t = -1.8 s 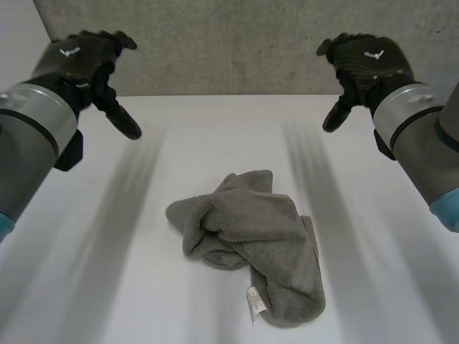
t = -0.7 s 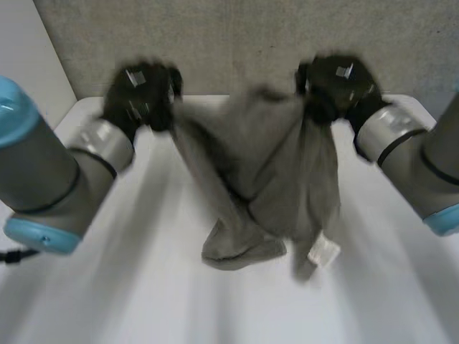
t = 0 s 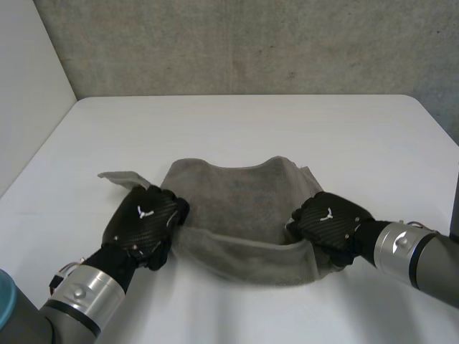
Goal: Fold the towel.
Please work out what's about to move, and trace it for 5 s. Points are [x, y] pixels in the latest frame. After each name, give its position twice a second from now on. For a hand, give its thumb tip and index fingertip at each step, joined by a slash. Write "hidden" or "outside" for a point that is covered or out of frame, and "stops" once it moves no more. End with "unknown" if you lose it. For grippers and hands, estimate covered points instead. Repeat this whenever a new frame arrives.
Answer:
gray towel: [237, 220] [240, 223] [239, 217] [240, 212] [246, 210] [247, 195] [247, 179] [233, 36] [228, 115] [227, 159] [229, 159]
left robot hand: [166, 247]/[183, 219] [171, 252]/[186, 224] [168, 249]/[184, 220] [162, 245]/[177, 213] [140, 226]/[157, 193] [129, 181]/[144, 154] [117, 136]/[131, 115] outside outside [136, 201]/[145, 179] [127, 200]/[135, 175]
right robot hand: [305, 240]/[290, 229] [322, 226]/[288, 188] [324, 216]/[299, 191] [332, 212]/[315, 197] [358, 219]/[339, 199] [361, 165]/[340, 143] [364, 111]/[341, 87] outside outside [330, 195]/[312, 171] [345, 192]/[329, 168]

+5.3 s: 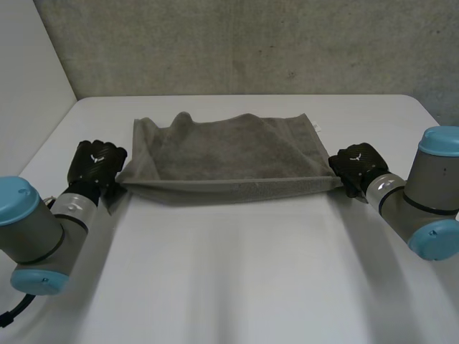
gray towel: [228, 159] [233, 149] [242, 141] [244, 151] [232, 104] [241, 180] [243, 190] [241, 192] [241, 192] [254, 195] [262, 200]
left robot hand: [114, 196]/[120, 169] [94, 166]/[100, 143] [70, 127]/[83, 91] [88, 122]/[101, 92] [74, 74]/[85, 41] [81, 166]/[95, 139] [107, 185]/[122, 154] [112, 190]/[127, 131] [120, 206]/[136, 138] [126, 198]/[141, 126] [137, 180]/[149, 105]
right robot hand: [349, 192]/[334, 168] [371, 163]/[356, 140] [422, 101]/[400, 71] [400, 109]/[379, 85] [390, 66]/[376, 40] [397, 145]/[379, 123] [373, 164]/[355, 138] [367, 183]/[345, 135] [374, 202]/[358, 179] [351, 174]/[336, 156] [297, 146]/[275, 121]

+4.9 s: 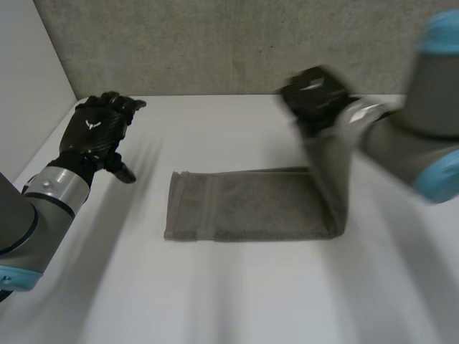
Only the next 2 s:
gray towel: [268, 199] [240, 203] [242, 203] [300, 219] [260, 219]
left robot hand: [132, 179]/[143, 104] [158, 184]/[172, 108] [185, 206]/[204, 133] [181, 193]/[198, 118] [181, 189]/[198, 113]
right robot hand: [308, 133]/[290, 111] [250, 195]/[214, 161] [316, 227]/[300, 204] [369, 229]/[348, 206] [233, 246]/[201, 216]

